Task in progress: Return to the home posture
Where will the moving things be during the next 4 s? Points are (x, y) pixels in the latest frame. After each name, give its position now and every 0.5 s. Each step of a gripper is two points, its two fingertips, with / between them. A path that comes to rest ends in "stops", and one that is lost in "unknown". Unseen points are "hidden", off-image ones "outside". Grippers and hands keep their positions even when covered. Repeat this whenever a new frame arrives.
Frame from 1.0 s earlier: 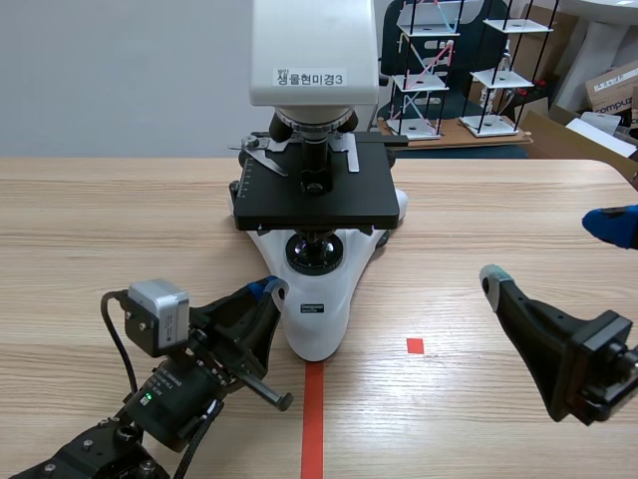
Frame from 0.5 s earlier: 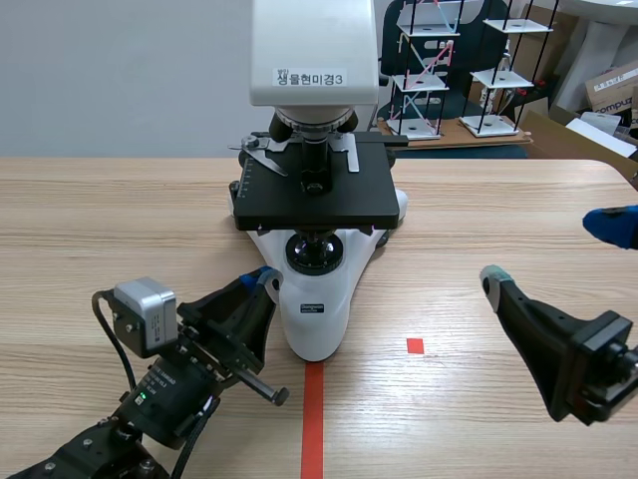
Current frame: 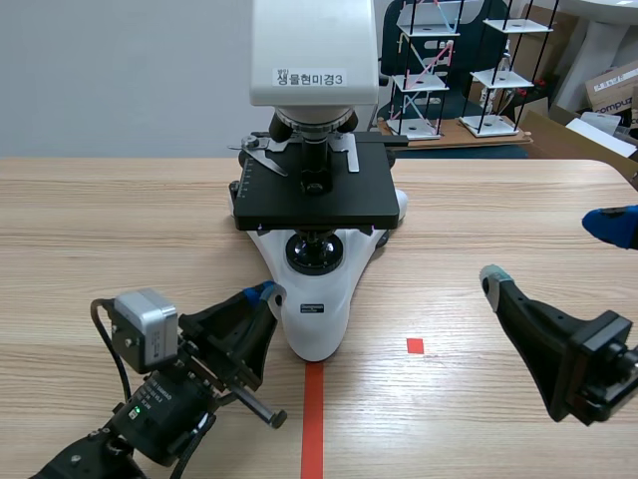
robot's left gripper: (272, 289)/(272, 289) (198, 329)/(221, 353) (108, 283)/(153, 347) (59, 244)/(122, 332) (59, 243)/(122, 331) (59, 243)/(122, 331) (59, 243)/(122, 331) (56, 233)/(120, 322) (56, 233)/(120, 322)

